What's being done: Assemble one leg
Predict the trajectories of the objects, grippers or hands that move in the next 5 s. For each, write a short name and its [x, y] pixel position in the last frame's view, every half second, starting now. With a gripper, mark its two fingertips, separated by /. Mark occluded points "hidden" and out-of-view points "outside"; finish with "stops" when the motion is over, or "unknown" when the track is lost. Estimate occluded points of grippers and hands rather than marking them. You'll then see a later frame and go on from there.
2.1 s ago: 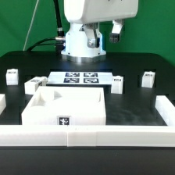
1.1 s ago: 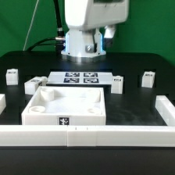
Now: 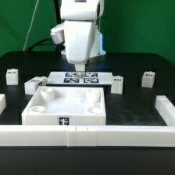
white square tabletop: [67, 106] [67, 106] [66, 107] [66, 109] [67, 109] [87, 111] [117, 112] [129, 113] stops
robot gripper: [80, 78]/[84, 66] [74, 95]/[77, 80] [68, 103]/[71, 91] [69, 99]/[71, 95] [70, 99]/[72, 95] [87, 100]/[87, 96] [112, 102]/[111, 98] [121, 102]/[119, 98] [121, 106]/[118, 95] [121, 106]/[116, 90] [120, 98]/[117, 83]

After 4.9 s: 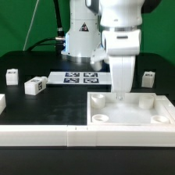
robot gripper: [120, 100]/[116, 85] [122, 87]/[120, 74] [118, 87]/[128, 75] [120, 83]/[145, 76] [123, 79]/[154, 79] [129, 76]/[160, 76] [132, 75]/[162, 76] [132, 75]/[161, 76] [132, 74]/[160, 76] [133, 76]/[161, 77] [134, 76]/[162, 77]

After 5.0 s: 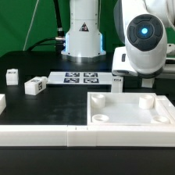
white table leg: [148, 79] [148, 79] [145, 63] [144, 60] [129, 52] [128, 52] [134, 59] [140, 59] [150, 70] [155, 77] [157, 81]
robot gripper: [134, 76]/[162, 77] [143, 77]/[154, 77] [139, 61]/[151, 61] [137, 60]/[151, 60] [121, 54]/[136, 53] [120, 53]/[135, 52] [126, 60]/[142, 57] [131, 60]/[148, 57] [140, 72]/[158, 68] [145, 79]/[163, 75] [146, 83]/[166, 78]

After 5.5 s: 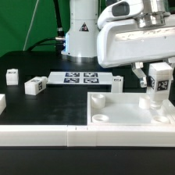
white table leg: [159, 84] [161, 91] [162, 96] [162, 99] [162, 103] stops
robot gripper: [148, 87]/[168, 82] [150, 92]/[171, 87] [151, 97]/[172, 92] [151, 101]/[172, 96] [151, 105]/[172, 100] [143, 106]/[173, 98] [140, 96]/[173, 89] [140, 92]/[173, 84] [144, 95]/[173, 85] [150, 95]/[173, 83] [154, 93]/[173, 86]

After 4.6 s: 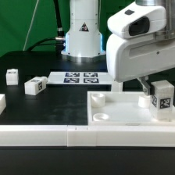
robot gripper: [151, 95]/[173, 83] [155, 93]/[173, 86] [153, 93]/[172, 91] [152, 91]/[171, 94] [155, 90]/[170, 95] [154, 90]/[172, 96] [150, 91]/[173, 94] [149, 96]/[173, 90] [153, 99]/[173, 89] [157, 97]/[172, 91] [154, 97]/[172, 93]

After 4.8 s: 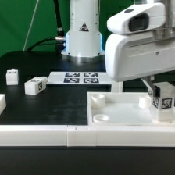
robot gripper: [156, 97]/[172, 91] [150, 96]/[172, 96] [152, 94]/[169, 99] [157, 92]/[169, 100] [149, 90]/[173, 99] [146, 93]/[173, 95] [144, 97]/[173, 92] [151, 97]/[173, 93] [151, 96]/[173, 96] [154, 94]/[171, 98] [158, 93]/[169, 100]

